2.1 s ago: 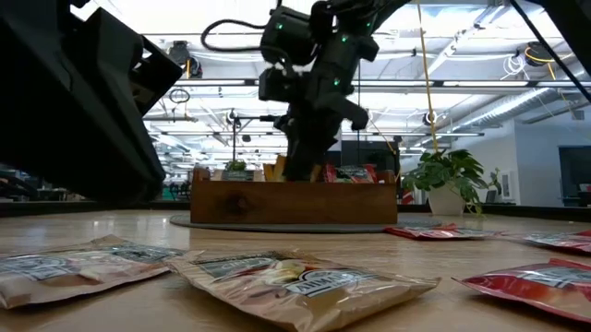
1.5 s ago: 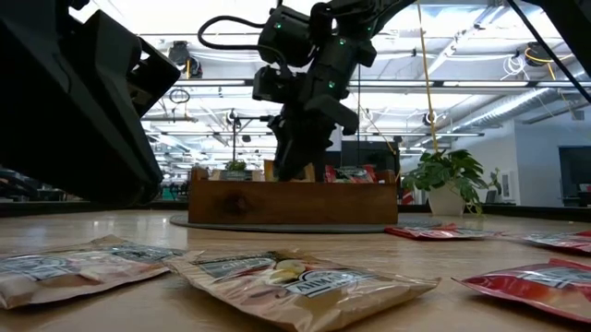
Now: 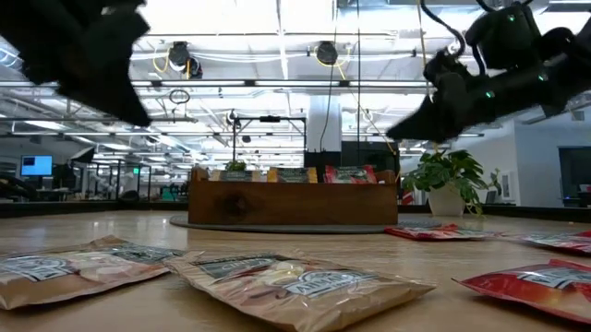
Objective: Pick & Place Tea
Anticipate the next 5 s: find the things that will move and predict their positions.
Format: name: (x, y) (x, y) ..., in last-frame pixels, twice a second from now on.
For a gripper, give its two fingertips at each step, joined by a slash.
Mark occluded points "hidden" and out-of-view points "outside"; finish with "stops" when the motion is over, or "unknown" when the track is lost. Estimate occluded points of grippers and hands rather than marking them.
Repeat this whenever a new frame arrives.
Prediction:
wooden tea box: (293, 199) (293, 199) (303, 200) stops
tan tea packet: (81, 269) (81, 269) (81, 269) (81, 269) (81, 269) (81, 269) (81, 269) (81, 269) (118, 264) (160, 256) (189, 249)
tan tea packet: (297, 286) (297, 286) (297, 286) (297, 286) (297, 286) (297, 286) (297, 286) (297, 286) (308, 285) (319, 284) (324, 283)
robot's left gripper: (145, 125)/(148, 126) (157, 201)/(160, 201) (195, 210)/(198, 211) (200, 209)/(203, 210) (196, 197)/(199, 198) (121, 181)/(121, 180) (56, 162)/(46, 153) outside (28, 294)/(18, 293) (137, 270)/(136, 271) (165, 284)/(165, 286)
robot's right gripper: (382, 130)/(382, 130) (392, 172)/(392, 172) (391, 198)/(391, 198) (394, 198)/(394, 198) (396, 203)/(396, 203) (428, 160)/(428, 160) (448, 169)/(448, 169) (385, 213)/(385, 213) (299, 134)/(298, 135) (289, 175)/(288, 176) (275, 216)/(273, 227)

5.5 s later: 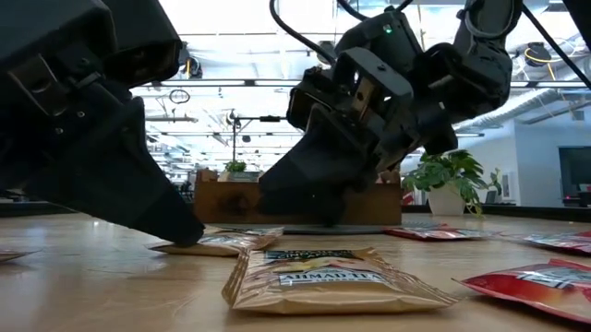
wooden tea box: (298, 200) (306, 200) (314, 200) (317, 200) stops
tan tea packet: (218, 242) (242, 240) (266, 239) (274, 227) (272, 207) (268, 154) (267, 144) (258, 177) (256, 182) (253, 188) (253, 188)
robot's left gripper: (172, 277)/(173, 279) (186, 268)/(187, 270) (203, 283)/(205, 286) (232, 293)/(234, 296) (233, 268)/(233, 273) (117, 174)/(108, 175) (153, 192)/(148, 194) (160, 200)/(156, 204) (207, 185)/(207, 188) (232, 187)/(233, 190) (244, 194)/(247, 196)
robot's right gripper: (292, 249)/(289, 262) (312, 249)/(308, 249) (303, 233)/(301, 239) (310, 241)/(308, 246) (307, 239)/(307, 239) (287, 89)/(287, 89) (277, 129)/(277, 129) (277, 167)/(277, 167) (274, 163)/(273, 161) (301, 114)/(301, 114) (394, 149)/(394, 149)

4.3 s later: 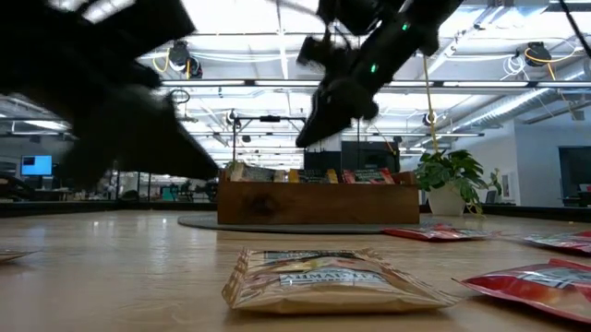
red strawberry tea packet: (441, 232) (441, 232) (441, 232) (441, 232) (441, 232) (441, 232) (441, 233) (428, 240) (435, 242) (440, 242) (443, 241)
robot's left gripper: (219, 174)/(220, 177) (240, 189)/(242, 192) (254, 200)/(256, 202) (333, 141)/(335, 142) (386, 137)/(387, 132) (377, 135)/(381, 132) (375, 137)/(378, 135) (362, 164)/(366, 163) (379, 201)/(383, 201) (415, 236)/(420, 238) (415, 256)/(420, 259)
robot's right gripper: (294, 149)/(294, 147) (360, 134)/(360, 134) (422, 165)/(422, 165) (463, 133)/(463, 133) outside (585, 133)/(585, 133) (415, 199)/(415, 199) (392, 251)/(392, 251) (425, 156)/(425, 156) (470, 228)/(470, 228) (489, 237)/(485, 242)

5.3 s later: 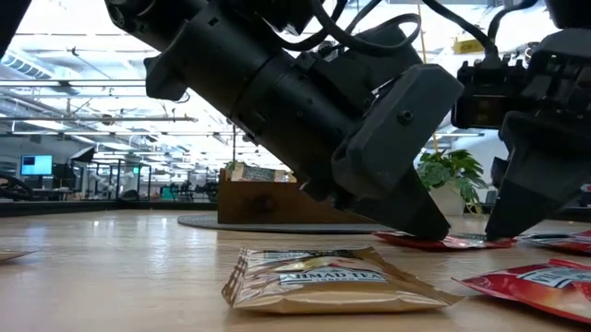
red strawberry tea packet: (445, 241) (447, 240) (440, 241) (430, 243) (432, 242) (438, 241) (444, 238) (452, 234) (477, 209) (444, 96) (444, 90)
robot's left gripper: (420, 262)/(425, 265) (430, 252)/(434, 255) (441, 245)/(445, 249) (415, 173)/(419, 175) (397, 252)/(401, 256) (400, 256)/(404, 259) (417, 246)/(421, 248) (424, 274)/(428, 278) (342, 202)/(344, 204) outside (393, 79)/(438, 33)
robot's right gripper: (497, 242)/(494, 251) (495, 260)/(494, 265) (495, 266)/(495, 266) (474, 228)/(474, 228) (482, 202)/(476, 211) (459, 230)/(457, 243) (472, 263)/(471, 271) (462, 266)/(462, 268) (473, 216)/(472, 216) (444, 99)/(444, 99) (454, 80)/(454, 80)

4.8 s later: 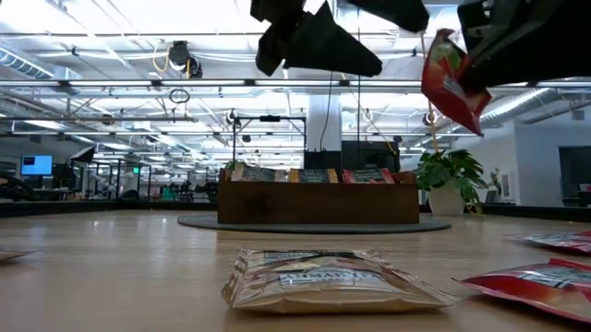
red strawberry tea packet: (453, 84) (430, 99) (421, 106) (422, 94) (420, 101) (419, 130) (435, 165) (422, 170) (400, 167) (382, 166) (375, 174)
robot's left gripper: (384, 70)/(427, 30) (412, 103)/(450, 65) (410, 107)/(412, 106) (397, 107)/(399, 106) (396, 107)/(397, 107) (396, 131)/(399, 130) (345, 139)/(369, 123) (290, 148)/(291, 147) (249, 143)/(248, 143) (245, 151)/(244, 152) (240, 155)/(238, 156)
robot's right gripper: (456, 85)/(456, 84) (438, 90)/(437, 90) (457, 100)/(449, 99) (465, 49)/(432, 64) (445, 80)/(422, 94) (423, 94)/(422, 94) (442, 135)/(442, 135) (410, 86)/(410, 86) (380, 119)/(380, 119) (359, 144)/(359, 144) (356, 157)/(356, 157)

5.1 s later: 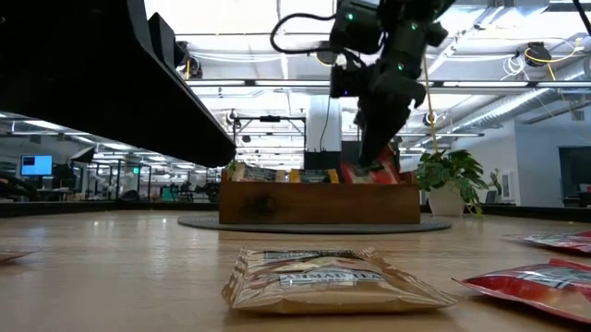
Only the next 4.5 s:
tan tea packet: (330, 281) (330, 281) (330, 281) (330, 281) (330, 281) (330, 281) (328, 274) (325, 262) (333, 253) (358, 252)
red strawberry tea packet: (374, 175) (375, 180) (376, 185) (376, 189) stops
robot's left gripper: (238, 158)/(236, 158) (237, 158)/(236, 159) (233, 162)/(232, 163) (235, 160)/(234, 161) (243, 152)/(241, 152) (113, 17)/outside (283, 251)/(284, 248) (267, 281)/(269, 282) (271, 298)/(273, 300) (285, 308)/(287, 310)
robot's right gripper: (360, 167)/(360, 167) (367, 183)/(367, 183) (365, 159)/(364, 160) (380, 176)/(379, 175) (383, 156)/(382, 156) (402, 33)/(393, 39) (505, 142)/(493, 145) (415, 189)/(410, 192) (386, 212)/(383, 216) (397, 274)/(395, 278)

